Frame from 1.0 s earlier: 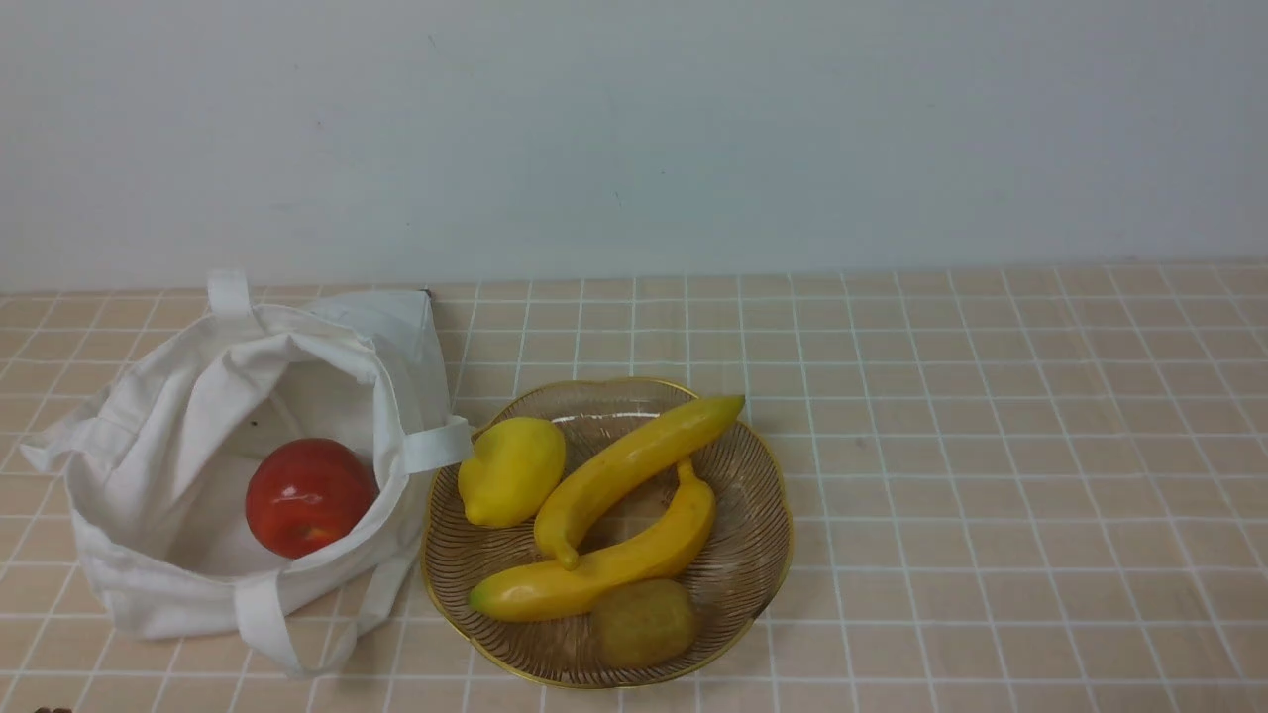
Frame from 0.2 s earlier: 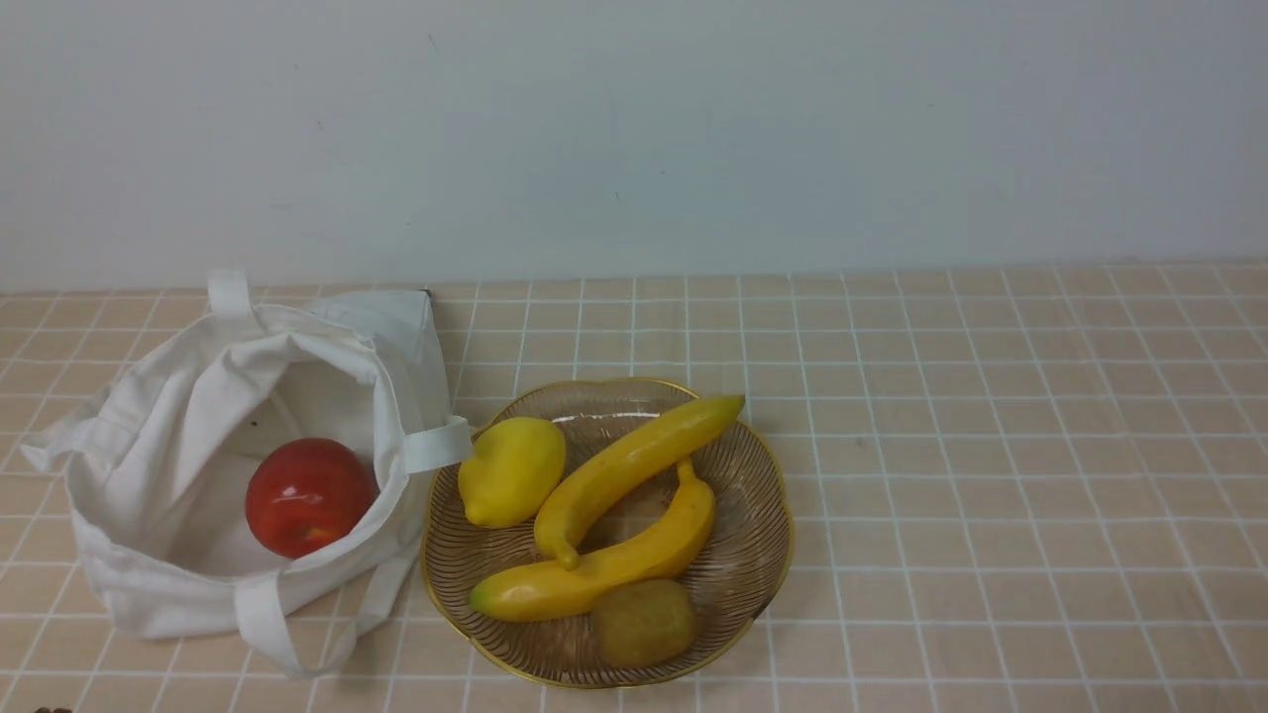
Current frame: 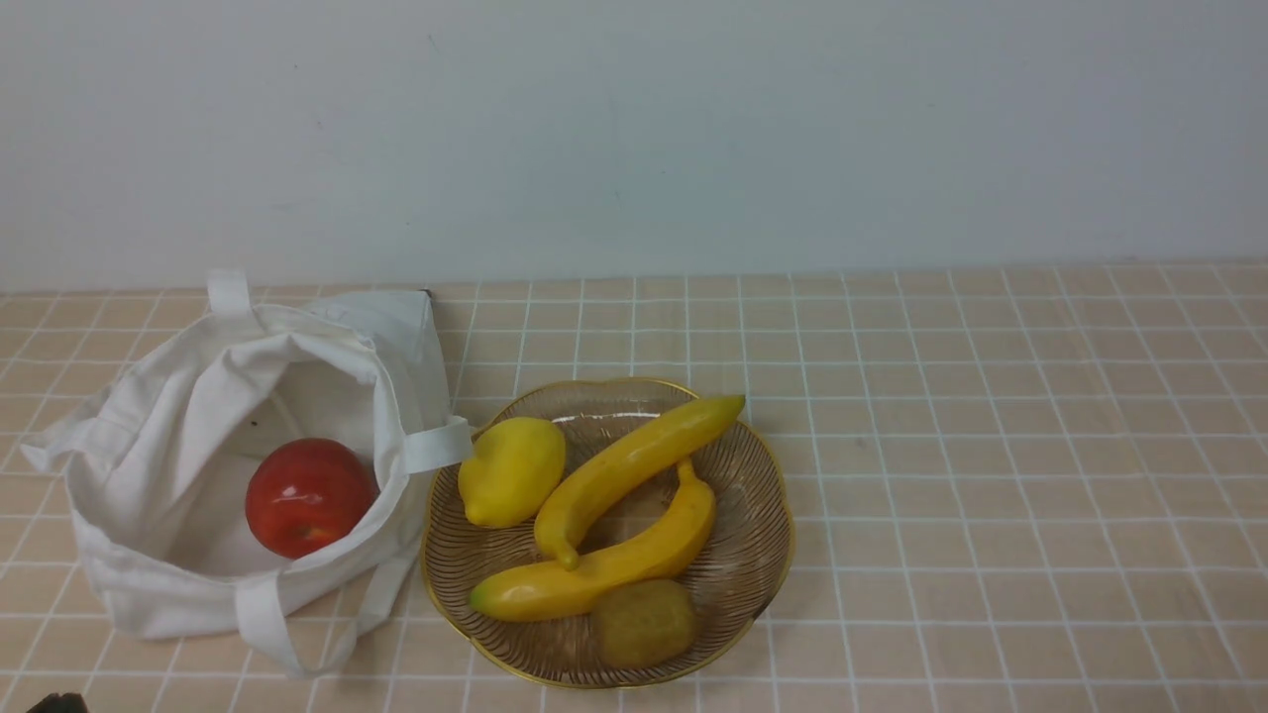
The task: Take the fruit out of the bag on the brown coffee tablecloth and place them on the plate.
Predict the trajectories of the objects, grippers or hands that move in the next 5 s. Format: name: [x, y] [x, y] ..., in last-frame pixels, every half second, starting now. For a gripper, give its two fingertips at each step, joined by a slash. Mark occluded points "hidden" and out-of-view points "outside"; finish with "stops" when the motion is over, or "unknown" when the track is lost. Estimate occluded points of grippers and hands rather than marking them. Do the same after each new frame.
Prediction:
red apple: [311, 499] [311, 499] [311, 499] [311, 499] [311, 499] [311, 499] [313, 487] [278, 423] [466, 435] [611, 490] [651, 470]
robot's left gripper: outside outside outside [191, 463]/[201, 464] [220, 436]/[319, 441] [267, 467]/[361, 468] [281, 460]/[364, 459] [230, 384]/[325, 386] [459, 369]/[552, 401] [582, 454]/[663, 491] [566, 386]/[663, 434]

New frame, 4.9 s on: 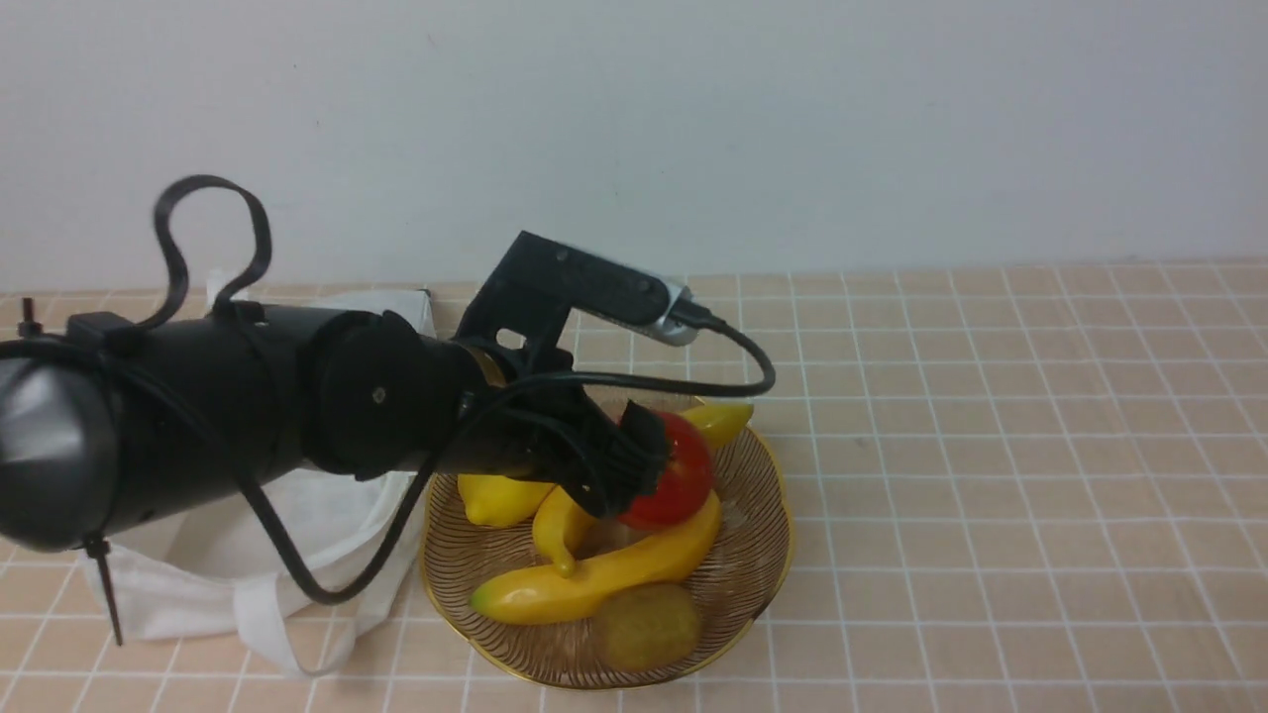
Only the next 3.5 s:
robot's left gripper: [573, 417]/[668, 461] [354, 287]/[362, 291] outside [21, 607]/[21, 607] [40, 663]/[40, 663] outside stops

